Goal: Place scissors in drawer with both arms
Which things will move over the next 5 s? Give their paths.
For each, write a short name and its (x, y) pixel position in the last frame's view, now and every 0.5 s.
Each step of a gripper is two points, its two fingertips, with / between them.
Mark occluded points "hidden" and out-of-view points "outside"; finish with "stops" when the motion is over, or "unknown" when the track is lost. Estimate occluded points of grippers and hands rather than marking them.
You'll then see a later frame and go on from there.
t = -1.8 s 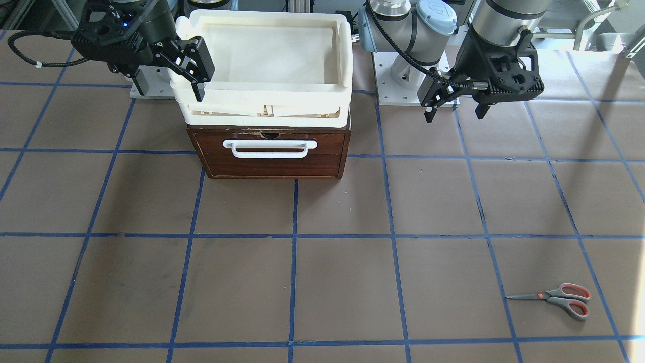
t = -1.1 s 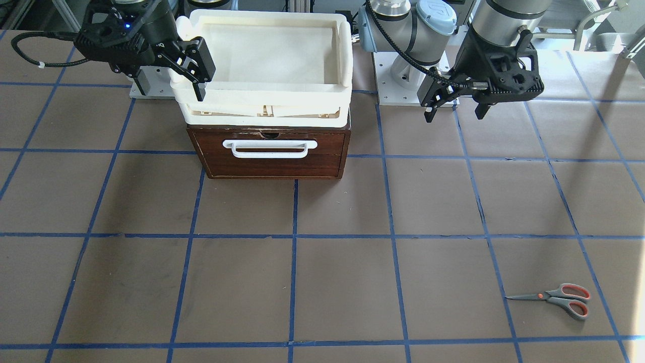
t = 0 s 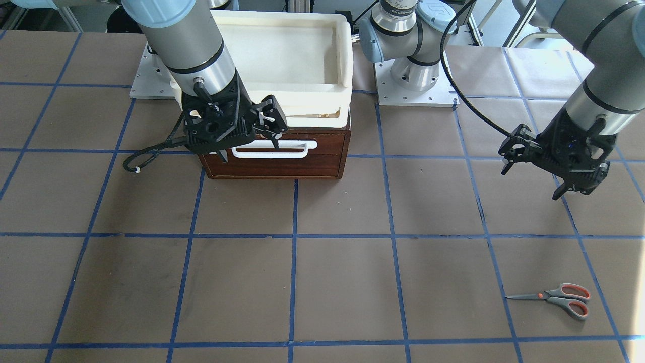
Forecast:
robot's left gripper: (550, 196)/(504, 173) (552, 223)/(513, 193) (560, 244)/(525, 210) (570, 274)/(544, 237) (570, 296)/(549, 258) (562, 304)/(545, 267) (556, 310)/(541, 273) (552, 309)/(539, 274) (550, 308)/(540, 279) (548, 302)/(544, 287) (554, 301)/(550, 288)
robot's right gripper: (274, 146)/(226, 157) (289, 139)/(260, 174) (280, 144)/(268, 183) (266, 156)/(266, 197) (260, 157)/(267, 198) (262, 150)/(266, 190) (262, 147)/(266, 186) (262, 148)/(265, 184) (263, 147)/(267, 181) (263, 158)/(266, 175) (263, 168)/(265, 184)

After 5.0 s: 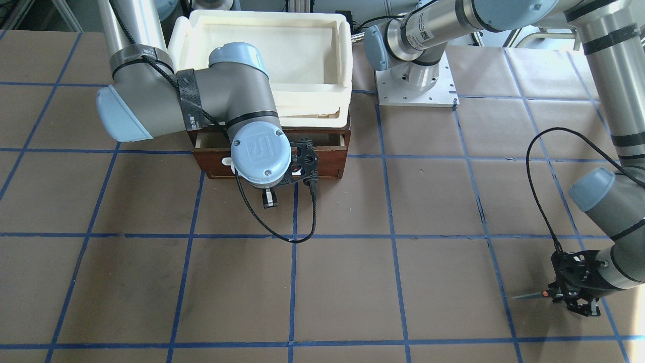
scissors with orange and grey handles: (566, 296) (564, 292) (562, 287) (556, 277) (537, 261) (505, 243) (474, 225) (419, 204) (362, 183) (311, 165) (297, 164)
wooden drawer with white handle: (269, 142) (268, 152) (267, 162) (266, 171) stops
robot's left gripper: (553, 301)/(549, 288) (557, 301)/(553, 287) (555, 296)/(551, 283) (550, 283)/(547, 269) (528, 268)/(524, 253) (495, 249)/(492, 234) (464, 231)/(461, 216) (417, 218)/(415, 203) (348, 192)/(346, 178) (301, 170)/(299, 157) (287, 169)/(286, 157)
robot's right gripper: (263, 167)/(266, 183) (263, 179)/(265, 196) (255, 195)/(258, 211) (252, 210)/(255, 227) (251, 222)/(255, 238) (253, 230)/(256, 246) (251, 234)/(254, 251) (231, 207)/(229, 237) (201, 139)/(173, 180) (193, 88)/(145, 114) (195, 81)/(139, 91)

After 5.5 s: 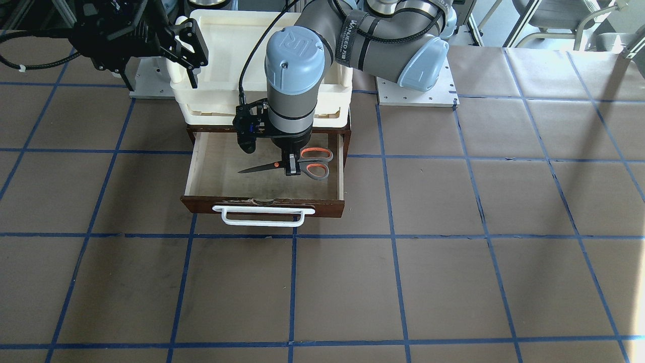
scissors with orange and grey handles: (297, 164) (297, 173) (296, 178) stops
robot's left gripper: (288, 170)/(286, 158) (288, 177)/(285, 148) (301, 179)/(294, 143) (341, 174)/(318, 138) (404, 165)/(359, 139) (440, 143)/(390, 134) (449, 134)/(400, 132) (468, 139)/(420, 141) (464, 130)/(417, 132) stops

